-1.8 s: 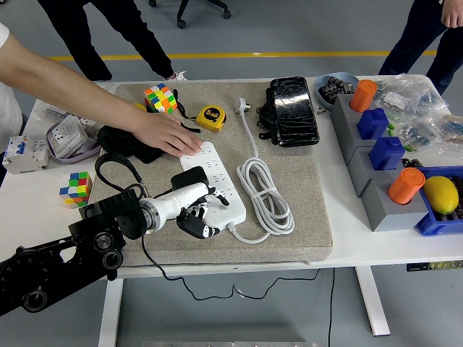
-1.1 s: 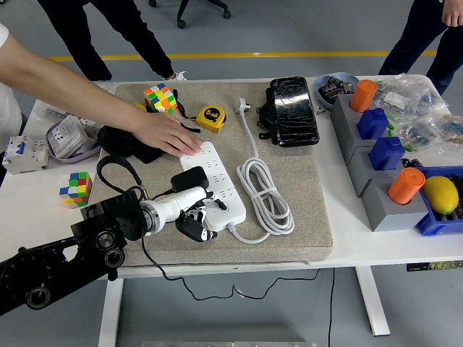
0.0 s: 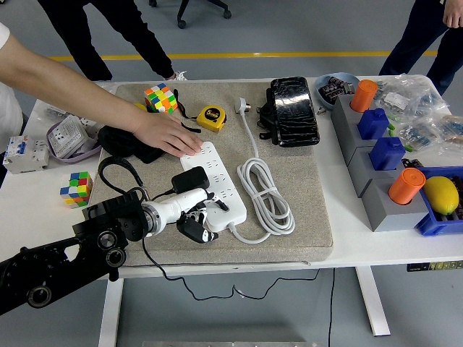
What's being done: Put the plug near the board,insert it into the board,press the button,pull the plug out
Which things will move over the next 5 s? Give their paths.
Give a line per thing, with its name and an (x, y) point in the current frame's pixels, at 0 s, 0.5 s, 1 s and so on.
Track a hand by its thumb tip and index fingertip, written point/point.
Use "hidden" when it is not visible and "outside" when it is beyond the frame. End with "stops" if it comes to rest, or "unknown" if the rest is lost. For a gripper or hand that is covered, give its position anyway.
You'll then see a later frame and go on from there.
white and black robot hand: (217, 236)/(228, 210) (223, 228)/(232, 202) (233, 198)/(238, 176) (233, 176)/(230, 154) (229, 176)/(221, 147) (222, 183)/(212, 141) (216, 187)/(204, 146) (209, 192)/(198, 153) (205, 195)/(196, 160) (203, 192)/(196, 165) (200, 192)/(194, 168)

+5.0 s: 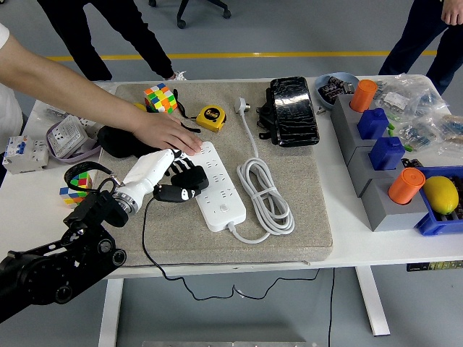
black power adapter plug: (190, 180) (190, 180) (191, 178) (190, 175) (187, 170) (179, 168) (167, 169) (161, 172) (157, 175) (155, 177) (155, 180)
white and black robot hand: (200, 192)/(194, 168) (200, 192)/(195, 168) (202, 190)/(197, 166) (202, 187)/(196, 162) (199, 182)/(192, 158) (189, 179)/(183, 154) (178, 180)/(171, 156) (172, 182)/(163, 158) (169, 184)/(159, 161) (167, 186)/(157, 163) (165, 188)/(156, 163)

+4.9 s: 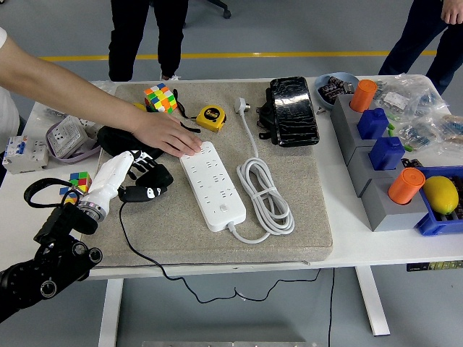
white and black robot hand: (166, 189)/(157, 166) (163, 183)/(150, 151) (152, 167)/(135, 136) (119, 144)/(101, 128) (88, 136)/(71, 127) (78, 131)/(62, 125) (76, 129)/(61, 123) (76, 127)/(61, 122) (74, 126)/(60, 121) (73, 123)/(59, 119) (72, 121)/(58, 117)
human hand on the right: (462, 18)/(459, 24) (461, 16)/(458, 22) (458, 14)/(453, 21) (446, 14)/(441, 20) (430, 12)/(426, 19) (426, 11)/(422, 17) (429, 11)/(425, 17) (439, 13)/(435, 19) (452, 15)/(447, 21) (453, 15)/(448, 22) (444, 13)/(439, 19)

